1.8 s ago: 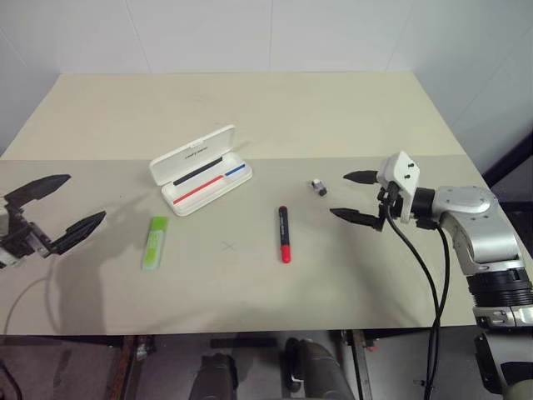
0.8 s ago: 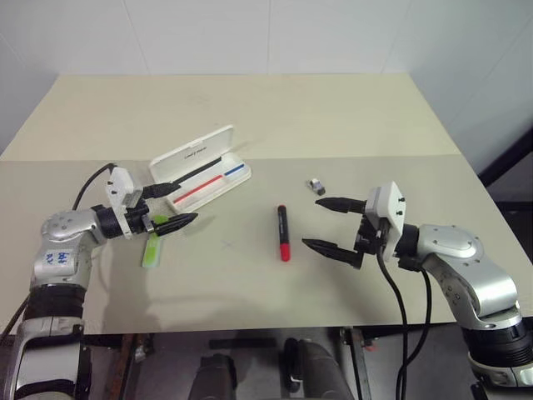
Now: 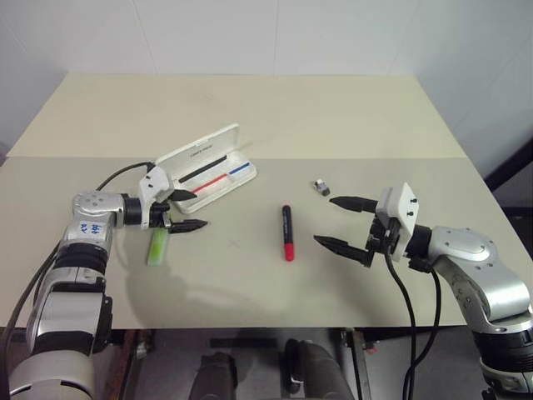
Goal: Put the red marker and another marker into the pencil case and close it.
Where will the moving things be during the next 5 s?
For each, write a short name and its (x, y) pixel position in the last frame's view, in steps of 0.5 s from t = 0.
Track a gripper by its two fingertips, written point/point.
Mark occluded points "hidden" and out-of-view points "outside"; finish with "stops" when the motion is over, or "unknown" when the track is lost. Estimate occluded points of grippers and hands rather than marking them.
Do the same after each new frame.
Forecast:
white pencil case: (206, 169) (205, 167) (205, 165) (209, 168) (221, 190) (232, 212) (230, 217) (230, 221) stops
left gripper: (197, 196)/(207, 223) (197, 196)/(205, 216) (196, 198)/(202, 209) (197, 203)/(201, 208) (200, 222)/(203, 228) (203, 242)/(205, 248) (202, 239)/(201, 254) (204, 236)/(200, 261) (207, 232)/(199, 267) (212, 230)/(206, 274) (201, 222)/(205, 267)
right gripper: (329, 200)/(313, 237) (330, 196)/(314, 233) (331, 193)/(314, 229) (334, 192)/(316, 228) (341, 199)/(325, 235) (349, 205)/(333, 242) (350, 203)/(334, 240) (351, 201)/(334, 237) (352, 198)/(335, 234) (350, 202)/(331, 236) (336, 212)/(314, 240)

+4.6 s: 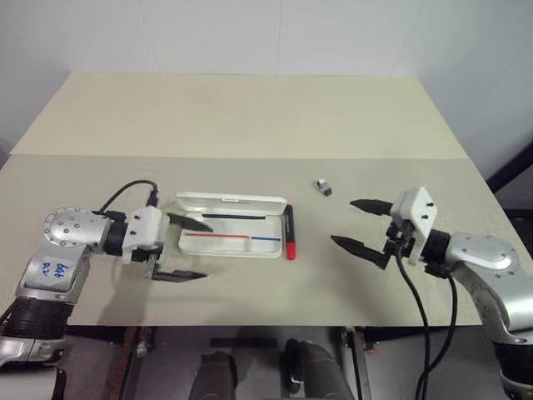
white pencil case: (231, 225) (231, 225) (231, 225) (231, 225) (231, 225) (231, 225) (220, 230) (212, 233) (204, 236) (199, 238) (198, 238)
black marker with red cap: (288, 233) (288, 233) (288, 233) (288, 233) (288, 233) (288, 233) (286, 236) (286, 224) (295, 175) (278, 120) (261, 160)
green highlighter: (159, 239) (159, 239) (159, 239) (159, 239) (159, 239) (159, 239) (155, 238) (146, 236) (133, 238) (126, 240) (125, 240)
left gripper: (213, 230)/(207, 275) (198, 220)/(205, 265) (192, 217)/(204, 262) (190, 216)/(202, 262) (190, 216)/(203, 263) (190, 215)/(203, 263) (189, 213)/(202, 261) (188, 210)/(202, 258) (187, 208)/(202, 256) (176, 205)/(193, 253) (151, 203)/(171, 250)
right gripper: (349, 202)/(331, 236) (333, 215)/(310, 241) (318, 223)/(292, 244) (310, 229)/(284, 249) (303, 234)/(278, 255) (296, 243)/(278, 256) (299, 246)/(290, 253) (305, 232)/(299, 239) (312, 191)/(304, 197) (301, 146)/(288, 156) (294, 176)/(282, 191)

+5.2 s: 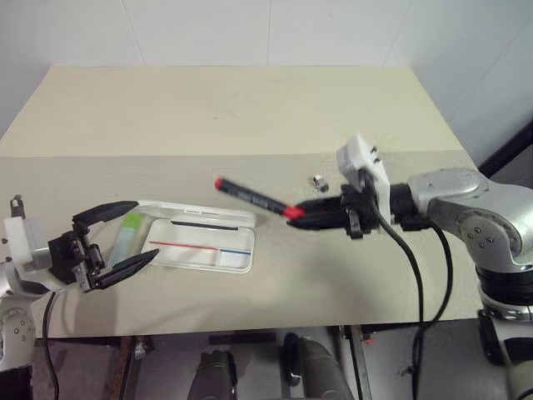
white pencil case: (198, 238) (198, 235) (198, 234) (196, 233) (193, 224) (196, 231) (199, 231) (200, 230) (198, 231) (198, 232) (195, 234)
black marker with red cap: (260, 199) (238, 245) (206, 238) (195, 229) (209, 227) (210, 230) (211, 233) (213, 230) (212, 231) stops
left gripper: (138, 203)/(160, 249) (123, 215)/(145, 262) (109, 214)/(133, 259) (109, 211)/(133, 257) (112, 211)/(135, 258) (116, 211)/(141, 257) (119, 214)/(152, 254) (84, 227)/(134, 242) (82, 241)/(130, 245) (100, 235)/(140, 240) (112, 239)/(138, 240)
right gripper: (296, 206)/(286, 223) (271, 243)/(266, 259) (235, 234)/(231, 249) (226, 226)/(220, 241) (225, 219)/(217, 256) (233, 222)/(227, 266) (267, 218)/(265, 257) (283, 195)/(281, 242) (292, 207)/(294, 263) (288, 198)/(284, 255) (287, 193)/(281, 249)

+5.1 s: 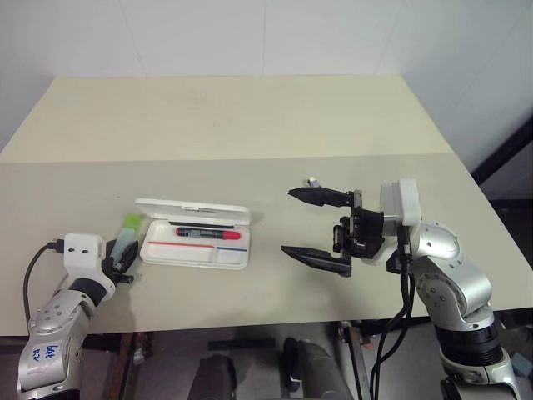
green highlighter: (124, 240) (111, 219) (118, 215) (149, 245) (165, 253) (173, 254) (169, 253) (167, 255) (174, 255) stops
left gripper: (114, 240)/(137, 241) (101, 218)/(122, 223) (112, 211)/(128, 225) (150, 238)/(155, 258) (169, 244)/(168, 263) (176, 245)/(175, 263) (173, 245)/(172, 262) (171, 247)/(169, 265) (182, 228)/(177, 272) (166, 197)/(174, 243) (143, 154)/(164, 202)
right gripper: (287, 193)/(281, 248) (308, 217)/(306, 272) (321, 248)/(323, 301) (325, 255)/(324, 302) (320, 249)/(317, 293) (319, 240)/(313, 282) (318, 231)/(309, 273) (311, 217)/(303, 263) (311, 217)/(303, 264) (310, 197)/(297, 237) (308, 173)/(287, 202)

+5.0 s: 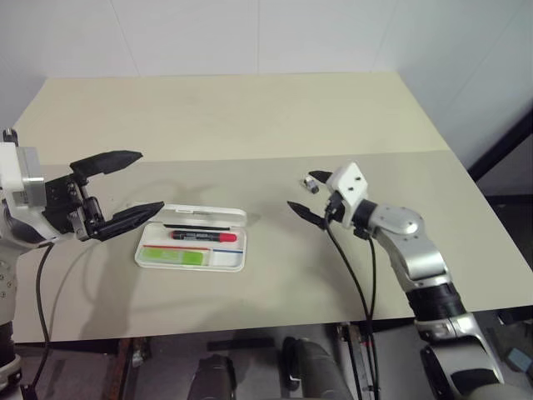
white pencil case: (189, 237) (186, 237) (183, 238) (176, 241) stops
black marker with red cap: (204, 236) (201, 237) (198, 237) (191, 239) stops
green highlighter: (172, 257) (169, 258) (166, 259) (160, 262) stops
small eraser: (311, 185) (308, 185) (305, 184) (298, 184) (294, 177) (288, 183) (267, 223) (231, 255) (213, 257) (203, 261) (211, 264)
left gripper: (143, 154)/(164, 202) (138, 174)/(154, 220) (135, 185)/(145, 233) (137, 187)/(147, 235) (138, 186)/(149, 235) (141, 194)/(150, 243) (138, 215)/(143, 264) (121, 240)/(126, 289) (114, 248)/(119, 299) (117, 247)/(122, 300) (118, 240)/(124, 293)
right gripper: (308, 173)/(287, 202) (309, 171)/(288, 194) (312, 175)/(293, 193) (303, 179)/(291, 190) (299, 176)/(291, 182) (293, 182)/(285, 190) (272, 218)/(267, 231) (237, 250)/(233, 263) (219, 253)/(214, 264) (210, 253)/(204, 271) (221, 242)/(212, 282)

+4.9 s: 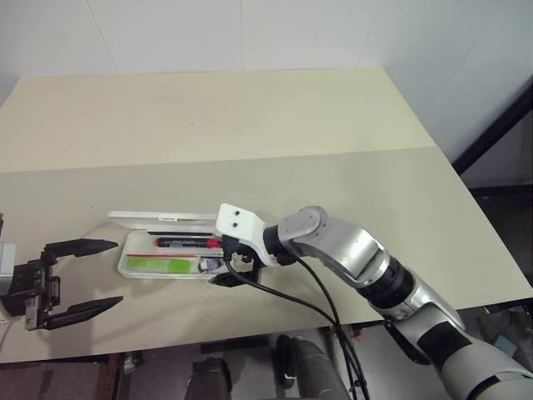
left gripper: (118, 244)/(123, 298) (115, 225)/(125, 277) (112, 208)/(126, 259) (96, 184)/(115, 227) (90, 166)/(101, 182) (121, 182)/(126, 191) (148, 204)/(149, 208) (156, 235)/(156, 238) (167, 252)/(167, 254) (172, 252)/(172, 254) (171, 227)/(172, 237)
right gripper: (218, 242)/(208, 282) (231, 241)/(226, 282) (232, 230)/(229, 273) (248, 199)/(242, 243) (272, 193)/(263, 238) (280, 198)/(271, 245) (287, 200)/(279, 249) (288, 199)/(280, 248) (288, 199)/(280, 248) (290, 206)/(281, 254) (291, 210)/(284, 258)

